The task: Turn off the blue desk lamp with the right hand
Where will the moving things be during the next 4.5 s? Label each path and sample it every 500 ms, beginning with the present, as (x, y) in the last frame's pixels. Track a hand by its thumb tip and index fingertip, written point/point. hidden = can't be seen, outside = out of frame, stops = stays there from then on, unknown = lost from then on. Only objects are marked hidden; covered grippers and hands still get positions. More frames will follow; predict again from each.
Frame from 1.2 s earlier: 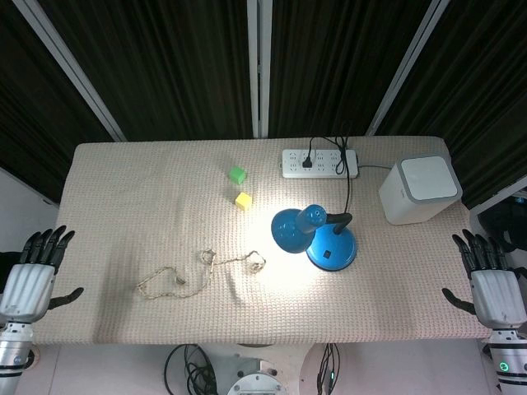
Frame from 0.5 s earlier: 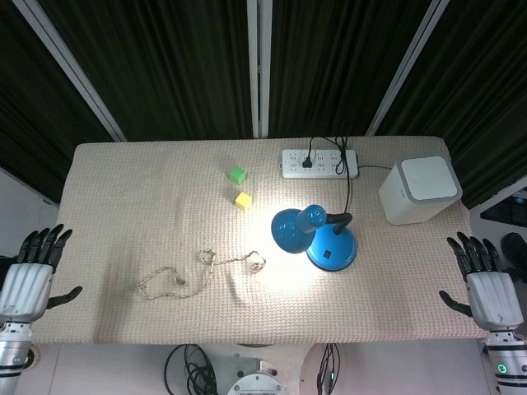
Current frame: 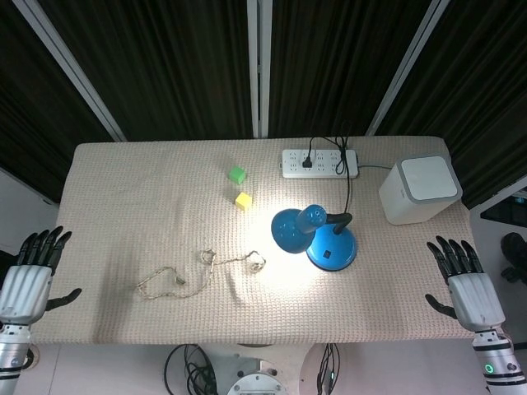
right robot hand: (426, 295)/(428, 244) (391, 297)/(380, 247) (358, 299)/(337, 251) (349, 299)/(326, 253) (350, 299)/(327, 252) (350, 299)/(327, 252) (350, 300)/(327, 252) (349, 301)/(326, 253) (355, 293)/(338, 241) (434, 278)/(440, 225)

